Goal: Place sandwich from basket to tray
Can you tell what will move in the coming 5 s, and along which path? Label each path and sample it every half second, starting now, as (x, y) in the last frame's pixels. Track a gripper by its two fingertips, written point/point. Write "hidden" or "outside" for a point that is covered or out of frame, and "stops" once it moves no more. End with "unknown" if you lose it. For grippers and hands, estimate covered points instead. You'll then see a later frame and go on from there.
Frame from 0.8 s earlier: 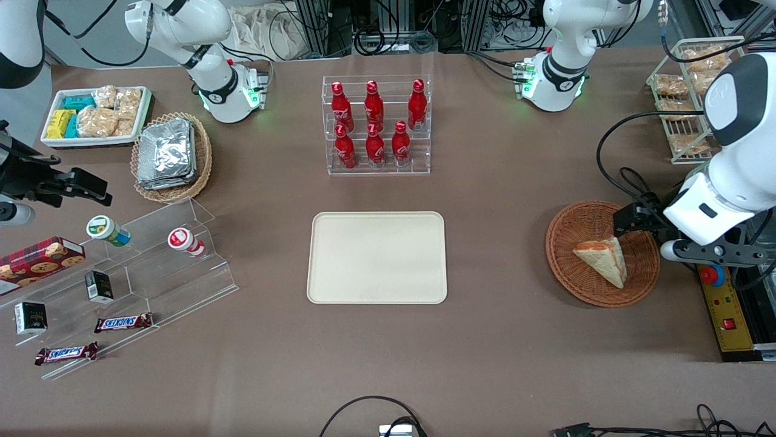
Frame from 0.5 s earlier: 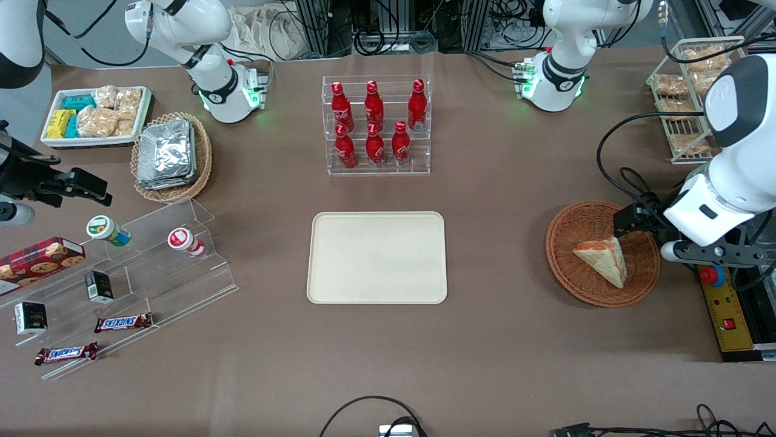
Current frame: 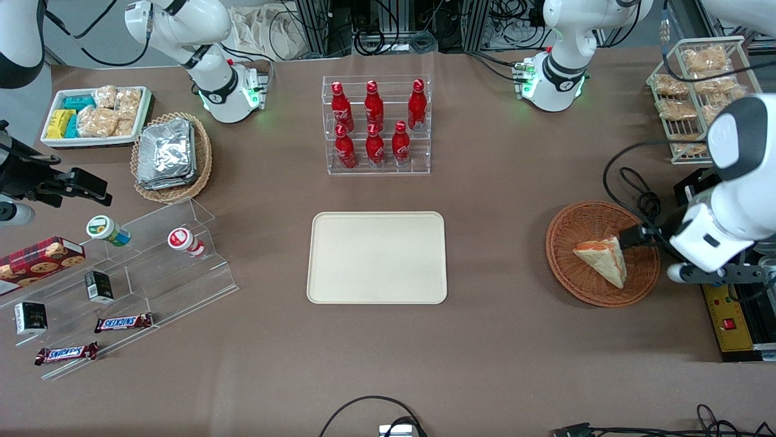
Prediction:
triangular sandwich: (604, 259) (604, 259) (604, 259) (604, 259) (603, 263) (605, 258) (584, 248) (496, 254) (439, 259) (428, 260) (428, 260)
gripper: (624, 246)/(668, 245) (624, 273)/(655, 255) (609, 270)/(633, 247) (601, 263)/(625, 240) (600, 270)/(618, 253) (611, 260)/(618, 255) (596, 246)/(602, 243) (498, 244)/(504, 243) (435, 255)/(440, 256) (432, 254)/(437, 255) (423, 258)/(453, 260)

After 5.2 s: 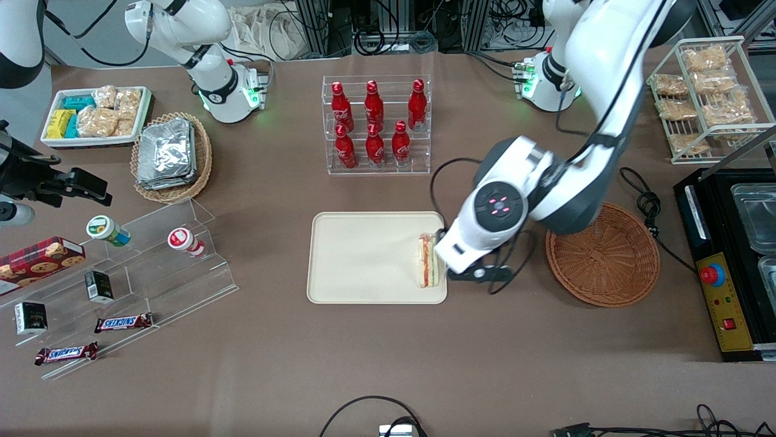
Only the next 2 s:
gripper: (449, 244)/(488, 244) (513, 204)/(557, 202) (588, 200)/(635, 204) (639, 214)/(687, 218) (628, 211)/(674, 215)

